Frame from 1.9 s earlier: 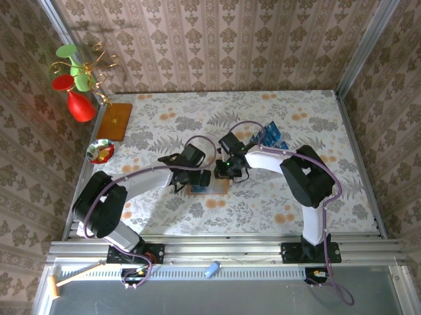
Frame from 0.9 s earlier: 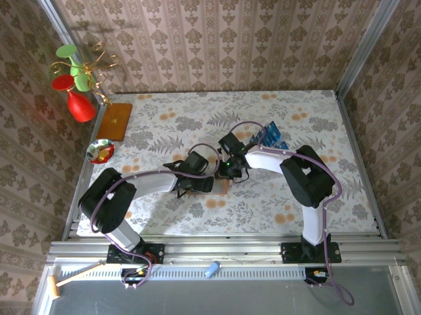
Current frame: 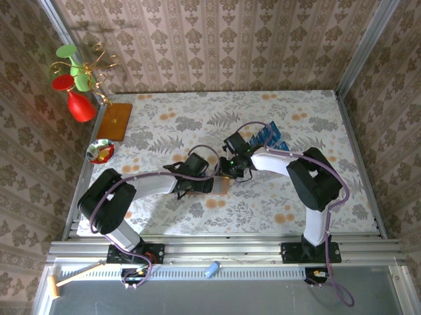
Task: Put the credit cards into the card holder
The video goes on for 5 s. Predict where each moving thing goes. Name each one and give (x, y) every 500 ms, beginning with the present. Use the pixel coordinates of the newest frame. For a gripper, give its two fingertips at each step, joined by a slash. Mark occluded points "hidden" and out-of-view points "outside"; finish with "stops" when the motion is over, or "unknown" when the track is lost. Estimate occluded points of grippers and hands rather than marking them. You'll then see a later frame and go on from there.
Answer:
robot's left gripper: (186, 179)/(207, 183) (186, 179)/(207, 183) (186, 179)/(207, 183) (184, 176)/(206, 181) (167, 166)/(190, 166) (157, 168)/(180, 165) (158, 169)/(180, 167) (162, 175)/(184, 173) (169, 179)/(191, 177) (173, 180)/(194, 179) (175, 180)/(196, 179)
robot's right gripper: (216, 174)/(221, 175) (215, 175)/(222, 176) (212, 174)/(219, 176) (211, 175)/(218, 177) (198, 175)/(208, 177) (186, 181)/(197, 183) (186, 179)/(197, 181) (211, 160)/(223, 162) (251, 139)/(263, 139) (275, 148)/(285, 147) (276, 154)/(284, 153)

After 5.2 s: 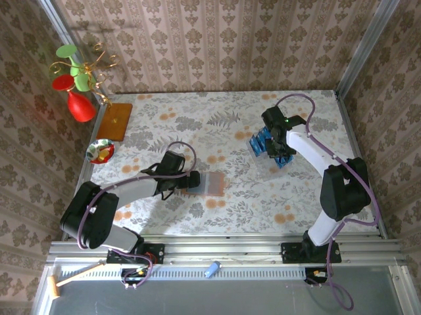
blue credit card: (279, 157) (279, 157) (279, 157) (279, 157) (280, 157) (281, 155) (275, 158) (266, 161) (249, 169) (222, 177) (218, 180)
robot's left gripper: (175, 180)/(196, 179) (175, 180)/(196, 178) (175, 179)/(196, 178) (175, 179)/(196, 178) (175, 179)/(196, 178) (175, 179)/(196, 178) (182, 181)/(203, 181) (189, 183)/(211, 183) (177, 175)/(200, 175) (172, 177)/(194, 179) (176, 179)/(198, 183)
robot's right gripper: (276, 154)/(281, 154) (275, 154)/(282, 153) (277, 152)/(284, 151) (277, 154)/(281, 153) (277, 154)/(278, 154) (277, 146)/(278, 146) (273, 148)/(274, 148) (269, 158)/(270, 158) (251, 167)/(252, 167) (225, 175)/(226, 175) (220, 177)/(221, 177)

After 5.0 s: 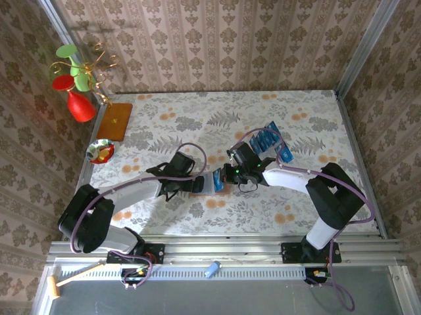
blue credit card: (218, 180) (218, 180) (218, 180) (218, 180) (215, 179) (210, 175) (209, 175) (210, 175) stops
robot's right gripper: (220, 177)/(221, 177) (219, 176)/(220, 176) (220, 178)/(221, 178) (220, 178)/(221, 178) (218, 177)/(219, 177) (213, 172)/(213, 172) (212, 174)/(212, 174) stops

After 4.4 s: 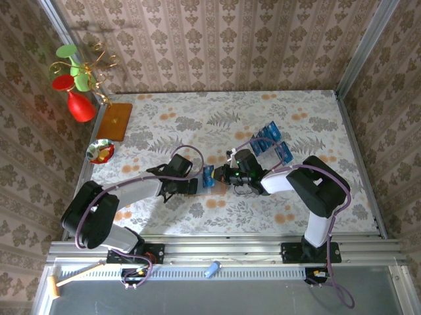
robot's left gripper: (169, 182)/(191, 185) (169, 182)/(191, 185) (169, 182)/(191, 185) (169, 182)/(191, 185) (169, 182)/(191, 185) (169, 183)/(191, 185) (169, 183)/(191, 185) (168, 181)/(191, 184) (161, 180)/(184, 179) (159, 186)/(181, 184) (159, 187)/(181, 186)
robot's right gripper: (212, 174)/(213, 174) (213, 177)/(214, 177) (213, 178)/(213, 178) (214, 180)/(214, 180) (213, 182)/(213, 182) (211, 182)/(212, 183) (208, 182)/(209, 182) (205, 180)/(210, 182) (205, 177)/(216, 180) (216, 177)/(221, 177) (217, 181)/(219, 181)

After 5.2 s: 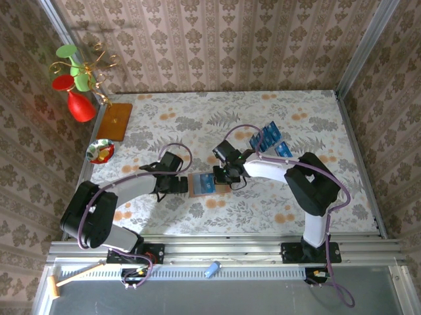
robot's left gripper: (159, 187)/(182, 186) (160, 186)/(183, 186) (162, 185)/(184, 185) (163, 184)/(185, 184) (163, 184)/(185, 184) (164, 183)/(186, 183) stops
robot's right gripper: (216, 181)/(218, 181) (215, 182)/(216, 182) (211, 183)/(212, 183) (206, 183)/(207, 183) (212, 179)/(216, 179) (221, 181)/(224, 181) (212, 177)/(214, 177) (212, 184)/(213, 184) stops

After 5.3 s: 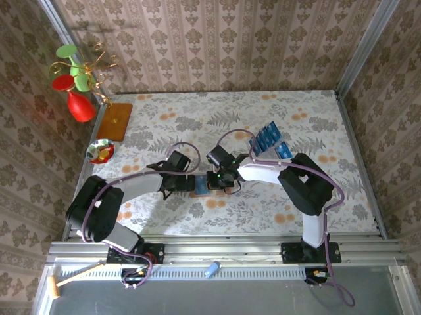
tan card holder with clear sleeves: (210, 184) (212, 184) (212, 184) (211, 183) (211, 183) (210, 183) (211, 183) (213, 182) (215, 180) stops
blue credit card: (202, 184) (203, 184) (203, 184) (203, 184) (203, 184) (202, 184) (204, 183) (208, 182) (213, 181) (216, 180) (217, 180)
robot's left gripper: (167, 183)/(189, 183) (167, 180)/(189, 180) (171, 174)/(193, 174) (181, 177)/(201, 176) (186, 179)/(206, 179) (189, 177)/(209, 177) (191, 172)/(211, 171) (198, 166)/(216, 164) (207, 165)/(224, 163) (207, 165)/(224, 163) (212, 165)/(229, 163)
robot's right gripper: (210, 186)/(210, 186) (216, 170)/(220, 170) (227, 183)/(230, 183) (229, 185)/(229, 185) (229, 186)/(230, 186) (228, 186)/(229, 186) (227, 186)/(228, 186) (225, 185)/(226, 185) (225, 184)/(226, 184) (229, 171)/(230, 171) (244, 176)/(244, 176)

